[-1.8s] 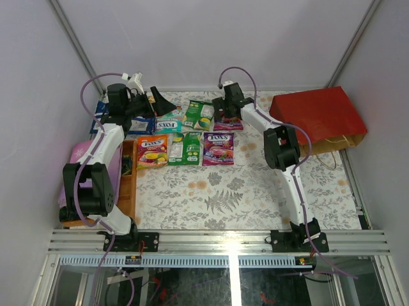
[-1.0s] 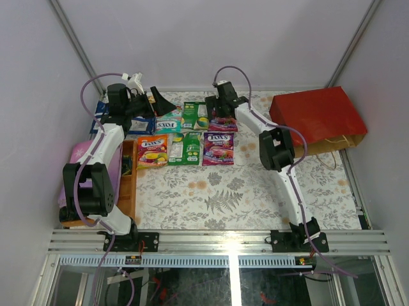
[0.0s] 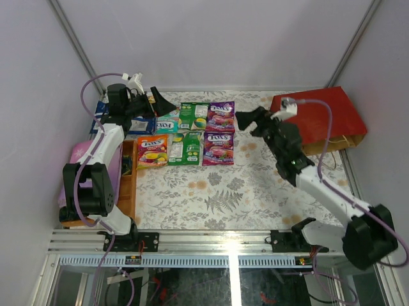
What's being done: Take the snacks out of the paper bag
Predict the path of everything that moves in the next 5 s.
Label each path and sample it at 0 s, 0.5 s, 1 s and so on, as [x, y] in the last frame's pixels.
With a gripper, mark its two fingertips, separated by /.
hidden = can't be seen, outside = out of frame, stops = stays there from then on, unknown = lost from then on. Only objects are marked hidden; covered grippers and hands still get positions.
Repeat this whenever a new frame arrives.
red paper bag: [318, 121] [318, 121] [318, 121] [317, 120] [313, 116] [308, 113] [294, 117] [285, 120] [285, 120] [286, 120] [289, 119]
robot's right gripper: [236, 112]/[253, 116] [280, 152]/[284, 164] [293, 145]/[302, 159] [282, 144]/[291, 153] [273, 128]/[273, 128] [258, 122]/[258, 122] [240, 132]/[243, 131] [240, 164]/[251, 165] [270, 152]/[269, 163] [299, 153]/[295, 166] [307, 139]/[301, 151]

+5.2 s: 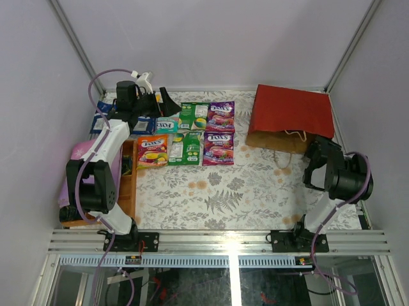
red paper bag: [291, 119] [292, 121] [291, 120] [292, 118] [293, 117] [293, 112] [293, 109] [294, 108] [285, 73] [277, 77] [272, 79]
purple Fox's candy packet: hidden hidden hidden hidden hidden hidden hidden [300, 97] [298, 56] [294, 48] [291, 48]
robot's left gripper: [168, 109]/[182, 109] [167, 109]/[182, 108] [167, 110]/[182, 109] [167, 111]/[182, 110] [167, 110]/[182, 109] [167, 111]/[182, 110] [169, 112]/[185, 111] [204, 112]/[221, 119] [211, 111]/[228, 121] [213, 112]/[229, 121] [212, 108]/[229, 116]
robot's right gripper: [320, 132]/[313, 142] [309, 132]/[302, 142] [296, 132]/[290, 144] [297, 118]/[291, 129] [296, 123]/[292, 134] [293, 116]/[292, 119] [293, 112]/[293, 112] [297, 94]/[297, 94] [304, 37]/[304, 37] [293, 48]/[293, 48] [305, 7]/[305, 7]

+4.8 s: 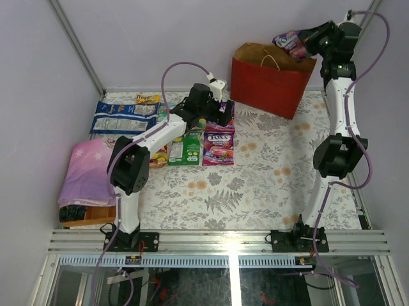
purple Fox's candy packet: [292, 45] [288, 57] [258, 142] [252, 150] [255, 147] [255, 146] [255, 146] [255, 146] [256, 146] stops
robot's left gripper: [214, 109]/[231, 118] [192, 103]/[208, 106] [181, 95]/[196, 95] [181, 98]/[195, 97] [180, 101]/[195, 101] [180, 101]/[194, 102] [179, 101]/[194, 102] stops
robot's right gripper: [297, 30]/[297, 30] [296, 42]/[296, 42] [264, 138]/[264, 138] [259, 147]/[259, 147] [260, 122]/[266, 134] [249, 138]/[267, 139] [250, 150]/[267, 149] [250, 143]/[264, 154] [249, 122]/[268, 130] [247, 149]/[265, 142] [248, 148]/[266, 143]

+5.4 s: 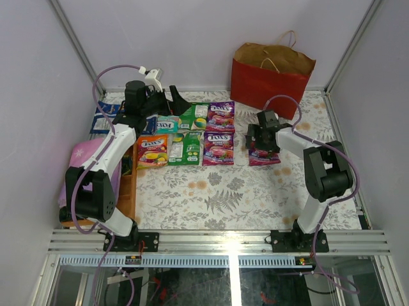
red paper bag: [272, 79] [272, 79] [272, 79] [272, 79] [274, 80] [279, 81] [283, 84] [285, 91] [286, 99] [288, 105] [288, 107]
purple Fox's candy packet: [263, 150] [254, 149] [250, 149] stops
robot's left gripper: [175, 103]/[191, 104] [174, 103]/[190, 104] [174, 103]/[189, 104] [173, 102]/[189, 104] [172, 103]/[188, 104] [172, 103]/[188, 104] [172, 104]/[188, 106] [172, 104]/[188, 105] [170, 104]/[187, 104] [164, 103]/[180, 102] [163, 102]/[180, 101]
robot's right gripper: [248, 149]/[268, 152] [237, 147]/[256, 152] [237, 116]/[258, 120] [252, 73]/[276, 70] [265, 72]/[284, 64] [278, 65]/[278, 65] [304, 65]/[304, 65] [301, 70]/[301, 70] [302, 71]/[302, 71] [302, 73]/[302, 73] [285, 85]/[306, 85]

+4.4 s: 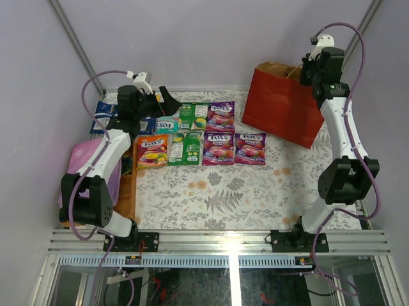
red paper bag: [288, 105] [288, 107] [289, 109] [289, 109] [289, 109] [289, 109] [289, 109] [291, 102] [293, 98] stops
robot's left gripper: [165, 104]/[181, 104] [163, 103]/[180, 101] [163, 102]/[179, 100] [163, 100]/[179, 100] [164, 101]/[180, 100] [165, 102]/[181, 102] [166, 103]/[182, 103] [166, 103]/[181, 103] [165, 103]/[180, 102] [163, 103]/[179, 102] [156, 105]/[173, 103]
robot's right gripper: [302, 72]/[302, 72] [292, 79]/[307, 79] [282, 93]/[302, 95] [296, 111]/[308, 123] [294, 124]/[307, 139] [289, 146]/[301, 161] [294, 155]/[303, 170] [300, 134]/[310, 147] [298, 126]/[307, 138] [278, 131]/[290, 144] [253, 126]/[268, 132]

